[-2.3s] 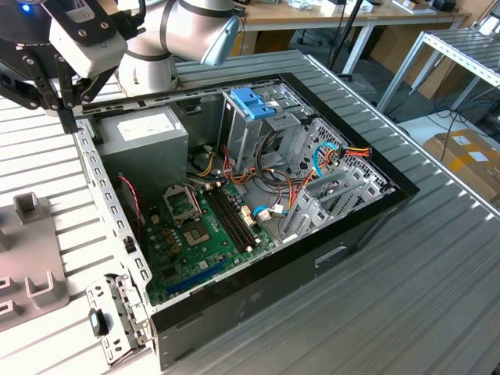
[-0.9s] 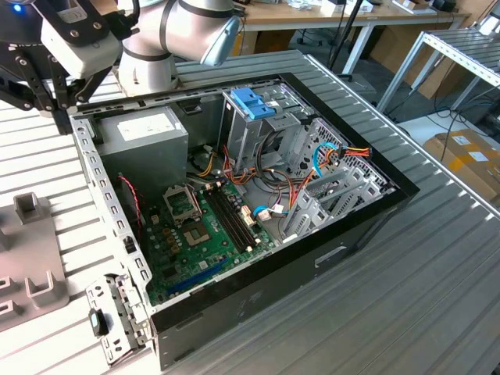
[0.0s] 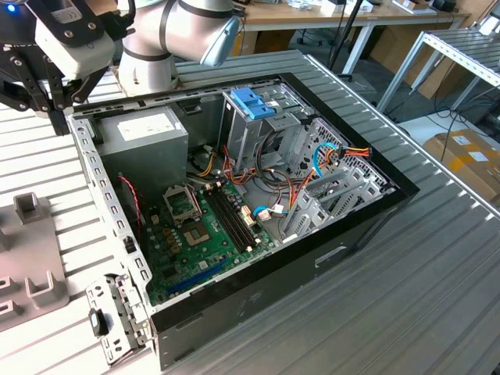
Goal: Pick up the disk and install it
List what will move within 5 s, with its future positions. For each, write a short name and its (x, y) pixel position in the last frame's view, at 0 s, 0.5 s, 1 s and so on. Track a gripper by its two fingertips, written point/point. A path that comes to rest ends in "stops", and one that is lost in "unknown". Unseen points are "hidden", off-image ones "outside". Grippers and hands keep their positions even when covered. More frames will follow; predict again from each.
gripper: (64, 135)/(64, 135) (62, 135)/(61, 135) (60, 136)/(59, 136) (57, 136)/(57, 136) (54, 137)/(53, 137) (42, 139)/(41, 140) (40, 140)/(39, 140) (37, 141)/(36, 141) (34, 141)/(34, 141) (32, 142)/(31, 142) (29, 142)/(29, 142)

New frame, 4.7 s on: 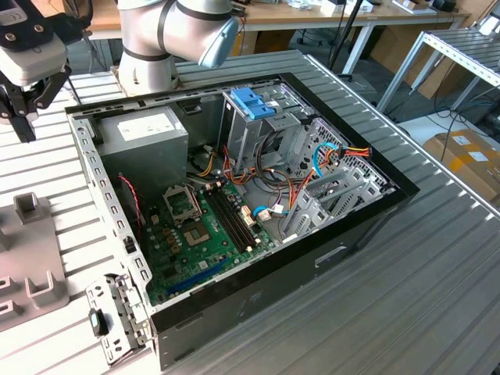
gripper: (31, 142)/(30, 142) (28, 142)/(28, 142) (26, 143)/(25, 143) (23, 143)/(22, 144) (20, 144)/(20, 144) (17, 145)/(17, 145) (16, 145)/(15, 145) (14, 146)/(13, 146) (12, 146)/(11, 146) (10, 146)/(9, 146) (7, 147)/(7, 147)

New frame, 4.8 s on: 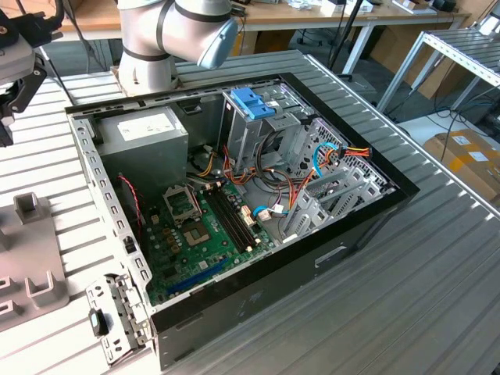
gripper: (8, 147)/(8, 147) (6, 147)/(6, 147) (4, 148)/(4, 148) (2, 148)/(2, 148) (1, 148)/(0, 148) outside outside outside outside stops

